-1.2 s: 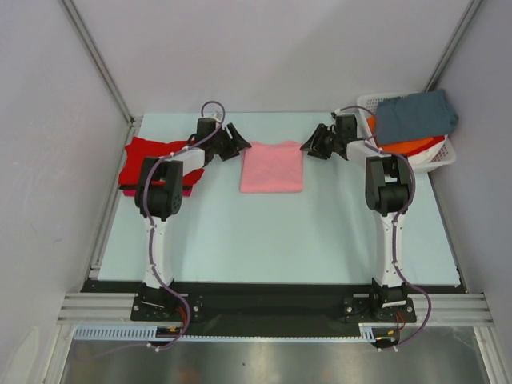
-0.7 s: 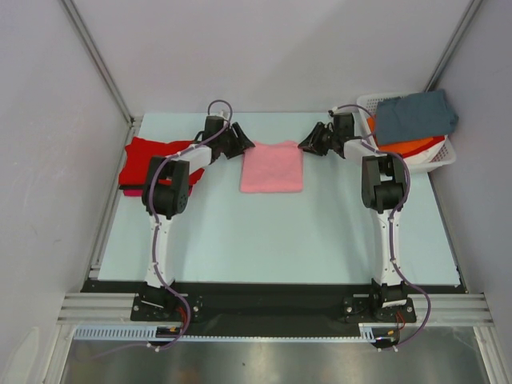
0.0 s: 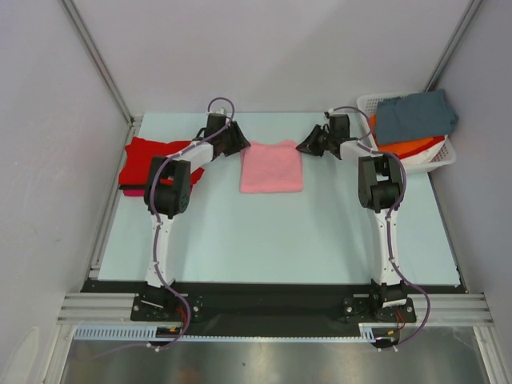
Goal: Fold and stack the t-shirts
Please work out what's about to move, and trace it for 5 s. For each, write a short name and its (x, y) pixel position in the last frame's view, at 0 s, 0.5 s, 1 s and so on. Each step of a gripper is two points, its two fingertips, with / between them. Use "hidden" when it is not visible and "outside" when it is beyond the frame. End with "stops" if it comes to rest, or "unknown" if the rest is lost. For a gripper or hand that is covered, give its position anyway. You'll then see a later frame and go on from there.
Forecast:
folded pink t-shirt: (272, 167) (268, 166) (243, 162) (188, 156) (151, 158) (149, 160) (150, 155) (152, 154) (155, 154) (158, 161) (158, 161)
robot's left gripper: (241, 150)/(250, 145) (246, 151)/(246, 151) (221, 133)/(221, 133) (149, 129)/(149, 129) (113, 137)/(113, 137) (115, 136)/(115, 136) (112, 135)/(112, 135) (114, 133)/(114, 133) (117, 127)/(117, 127) (132, 135)/(140, 120) (142, 131)/(149, 119)
robot's right gripper: (297, 150)/(297, 150) (290, 152)/(290, 152) (271, 133)/(271, 133) (212, 137)/(212, 137) (174, 152)/(174, 152) (176, 144)/(176, 144) (175, 135)/(175, 135) (181, 136)/(181, 136) (184, 133)/(184, 133) (191, 137)/(203, 144) (222, 146)/(222, 146)

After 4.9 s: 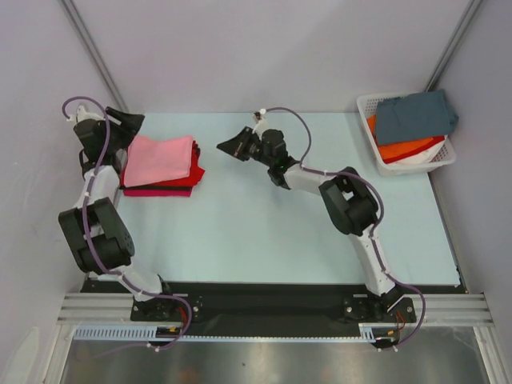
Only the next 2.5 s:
robot's left gripper: (136, 130)/(144, 117) (178, 154)/(182, 141) (183, 169)/(187, 157) (200, 156)/(212, 149) (210, 205)/(230, 203) (197, 218)/(218, 217)
robot's right gripper: (218, 147)/(218, 147) (240, 171)/(240, 171) (260, 175)/(260, 175) (297, 175)/(297, 175) (336, 203)/(343, 204) (341, 214)/(363, 223)

